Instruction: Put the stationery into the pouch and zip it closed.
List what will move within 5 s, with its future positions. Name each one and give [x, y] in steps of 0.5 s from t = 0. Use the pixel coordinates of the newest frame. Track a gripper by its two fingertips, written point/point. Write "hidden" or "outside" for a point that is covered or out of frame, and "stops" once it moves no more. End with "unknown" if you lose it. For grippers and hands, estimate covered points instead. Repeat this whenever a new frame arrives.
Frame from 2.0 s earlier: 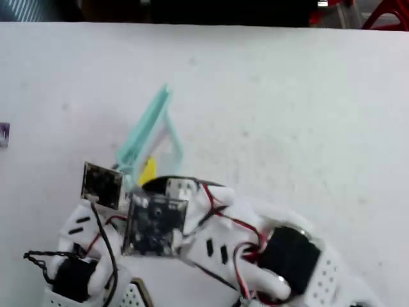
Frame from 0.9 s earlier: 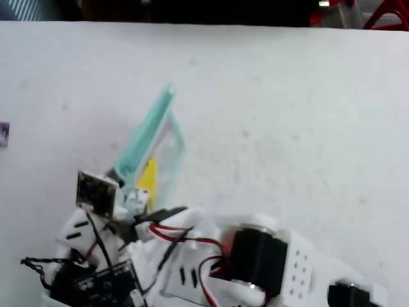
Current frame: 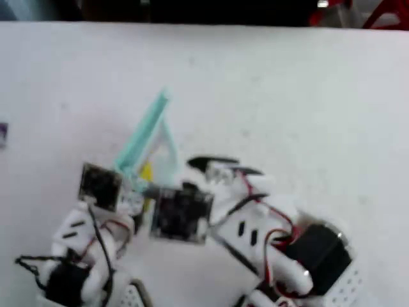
clear pouch with teal trim: [149, 147] [176, 157] [181, 160] stops
left gripper: [139, 157]/[149, 161] [164, 168]/[172, 173] [166, 168]/[174, 175] stops
right gripper: [182, 184]/[187, 162] [173, 155]/[177, 148] [163, 168]/[166, 161] [157, 169]/[160, 162] [159, 172]/[162, 162] [168, 170]/[183, 127] [171, 176]/[175, 137] [175, 173]/[180, 131] [176, 175]/[180, 138] [174, 168]/[173, 136] [172, 159]/[170, 143]

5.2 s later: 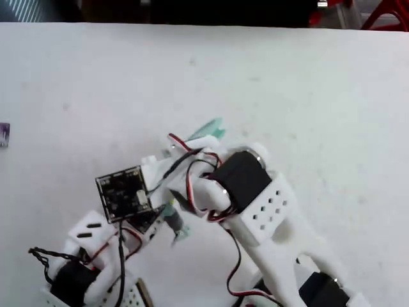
clear pouch with teal trim: [185, 160] [191, 149] [195, 140] [202, 133] [220, 122] [223, 127] [209, 128] [204, 132] [205, 138] stops
left gripper: [164, 168]/[178, 178] [144, 161]/[168, 171] [117, 154]/[148, 160] [80, 148]/[109, 140] [73, 148]/[100, 137] [78, 148]/[105, 137] [86, 146]/[114, 137] [95, 145]/[121, 139] [104, 140]/[123, 140] [89, 126]/[98, 127] [81, 148]/[86, 149]
right gripper: [173, 156]/[171, 150] [174, 143]/[174, 137] [176, 128]/[179, 122] [196, 104]/[201, 100] [241, 89]/[247, 88] [272, 103]/[277, 103] [258, 109]/[264, 108] [261, 117]/[267, 116] [278, 121]/[285, 121] [286, 118]/[292, 118] [310, 182]/[318, 180]

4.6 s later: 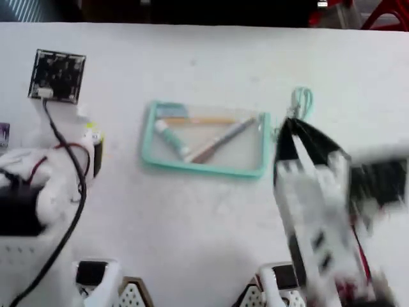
left gripper: [84, 123]/[91, 124] [81, 154]/[84, 155] [110, 152]/[119, 153] [111, 172]/[119, 173] [113, 191]/[120, 192] [114, 197]/[121, 198] stops
right gripper: [287, 118]/[293, 118] [316, 198]/[325, 195] [277, 152]/[282, 151] [267, 172]/[273, 171] [257, 193]/[263, 191] [261, 202]/[268, 200] [266, 205]/[272, 204] stops

